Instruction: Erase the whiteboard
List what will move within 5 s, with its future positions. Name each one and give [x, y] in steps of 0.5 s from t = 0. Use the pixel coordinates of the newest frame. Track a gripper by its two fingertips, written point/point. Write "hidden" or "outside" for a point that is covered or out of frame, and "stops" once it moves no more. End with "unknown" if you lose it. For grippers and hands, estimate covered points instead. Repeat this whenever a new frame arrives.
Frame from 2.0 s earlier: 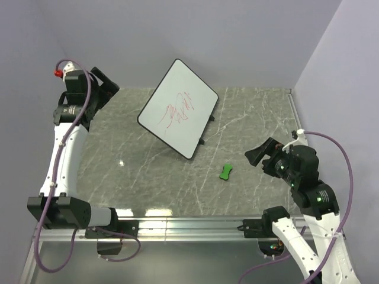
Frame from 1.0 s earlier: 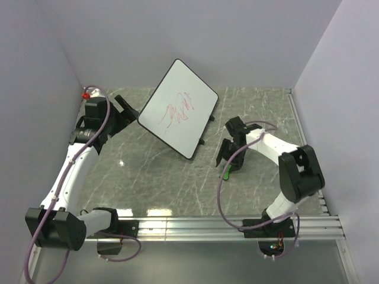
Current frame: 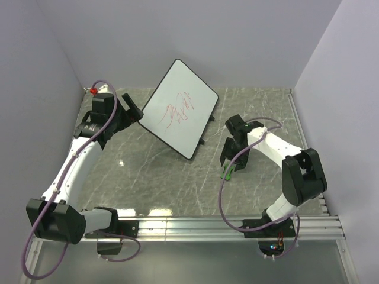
green bone-shaped eraser: [227, 172] [227, 172] [228, 173] [223, 157] [207, 123] [189, 109] [167, 107] [170, 114] [180, 127] [163, 124] [171, 133]
robot's left gripper: [124, 123]/[141, 112] [125, 124]/[142, 114] [124, 124]/[142, 113] [136, 103]/[153, 95] [154, 96]/[160, 93] [161, 94]/[161, 94] stops
robot's right gripper: [223, 165]/[234, 170] [222, 168]/[232, 172] [226, 173]/[230, 174] [221, 162]/[226, 163] [204, 121]/[209, 122] [186, 108]/[189, 111] [163, 105]/[167, 107] [167, 113]/[171, 115] [180, 129]/[184, 130] [157, 122]/[161, 123] [175, 141]/[180, 141]

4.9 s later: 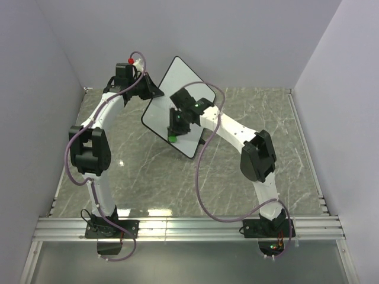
green bone-shaped eraser: [172, 134] [166, 129] [172, 122] [187, 125] [174, 113] [174, 110] [191, 119] [170, 112] [188, 122] [173, 105] [187, 112]
robot's right gripper: [169, 135]/[173, 135] [169, 136]/[174, 136] [163, 119]/[168, 120] [192, 131]/[196, 131] [166, 110]/[170, 111] [170, 110]/[174, 111] [190, 121]/[194, 122] [163, 111]/[168, 112] [187, 122]/[191, 124] [167, 102]/[171, 104] [178, 105]/[182, 107]

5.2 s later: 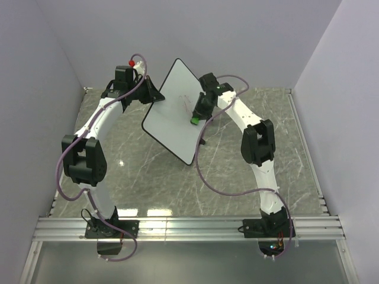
green bone-shaped eraser: [196, 117] [182, 109] [183, 108] [194, 115] [169, 89] [189, 103] [192, 106] [183, 88] [196, 104] [193, 105] [189, 97]
robot's right gripper: [193, 118]/[197, 119] [180, 109]/[183, 111] [181, 109]/[185, 111] [191, 115]/[194, 117] [165, 88]/[168, 90] [190, 107]/[194, 110] [188, 105]/[191, 107] [177, 84]/[180, 87] [195, 106]/[198, 108] [189, 109]/[192, 111] [185, 94]/[188, 97]

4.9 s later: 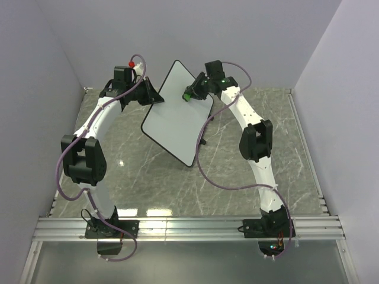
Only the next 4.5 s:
green bone-shaped eraser: [188, 93] [198, 115] [199, 122] [229, 138] [230, 148] [231, 152] stops
robot's left gripper: [163, 101]/[164, 100] [162, 101]/[163, 101] [163, 101]/[163, 101] [164, 100]/[165, 99] [162, 110]/[168, 108] [163, 108]/[170, 106] [159, 107]/[172, 103] [152, 102]/[167, 99] [129, 93]/[145, 88] [114, 105]/[132, 98]
robot's right gripper: [185, 93]/[188, 96] [196, 117]/[200, 119] [195, 120]/[198, 122] [229, 141]/[232, 142] [228, 151]/[241, 156] [229, 150]/[244, 154] [230, 138]/[245, 144] [231, 137]/[247, 142] [230, 126]/[245, 132] [219, 112]/[233, 115]

